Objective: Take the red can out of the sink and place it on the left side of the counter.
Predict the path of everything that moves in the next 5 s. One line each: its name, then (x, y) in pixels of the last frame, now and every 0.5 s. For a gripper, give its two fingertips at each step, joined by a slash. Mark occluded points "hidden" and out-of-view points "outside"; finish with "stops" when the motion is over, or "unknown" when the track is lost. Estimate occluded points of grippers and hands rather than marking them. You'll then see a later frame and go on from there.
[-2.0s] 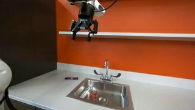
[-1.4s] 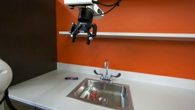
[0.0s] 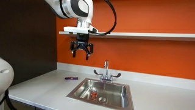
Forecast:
gripper: (87, 60)/(75, 58) (89, 68)/(77, 66) (91, 77)/(79, 75) (94, 83)/(83, 81) (96, 87)/(86, 84) (98, 90)/(88, 87) (95, 94)/(86, 92) (95, 95)/(86, 93) (97, 94)/(88, 92) stops

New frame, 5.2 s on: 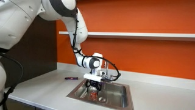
red soda can: (94, 95) (94, 95) (94, 95) (94, 95) (94, 95) (93, 95) (93, 94) (93, 92) (93, 89) (93, 85) (93, 83)
gripper: (97, 95)/(88, 92) (97, 96)/(88, 93) (96, 96)/(87, 93) (97, 96)/(88, 94) (97, 96)/(88, 94) (96, 96)/(89, 94) (96, 96)/(90, 95) (96, 96)/(90, 94) (96, 90)/(90, 89) (96, 86)/(91, 85) (96, 84)/(90, 82)

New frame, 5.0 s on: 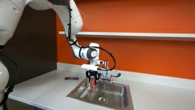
red soda can: (93, 83) (91, 82) (88, 82) (83, 81) (77, 80) (71, 80) (66, 81) (64, 83) (63, 84) stops
gripper: (96, 84)/(90, 82) (95, 82)/(89, 81) (92, 81)/(85, 81) (86, 80)/(80, 79) (81, 79)/(75, 78) (75, 79)/(68, 79) (70, 79)/(63, 80) (67, 81)/(60, 81) (67, 82)/(59, 82) stops

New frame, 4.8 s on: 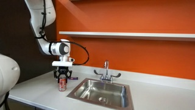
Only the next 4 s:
gripper: (67, 82)/(59, 83) (68, 81)/(57, 82) (69, 81)/(58, 81) (69, 77)/(58, 77) (69, 74)/(58, 75) (70, 72)/(59, 72) (74, 69)/(64, 69) (82, 68)/(72, 67) (87, 67)/(78, 66)

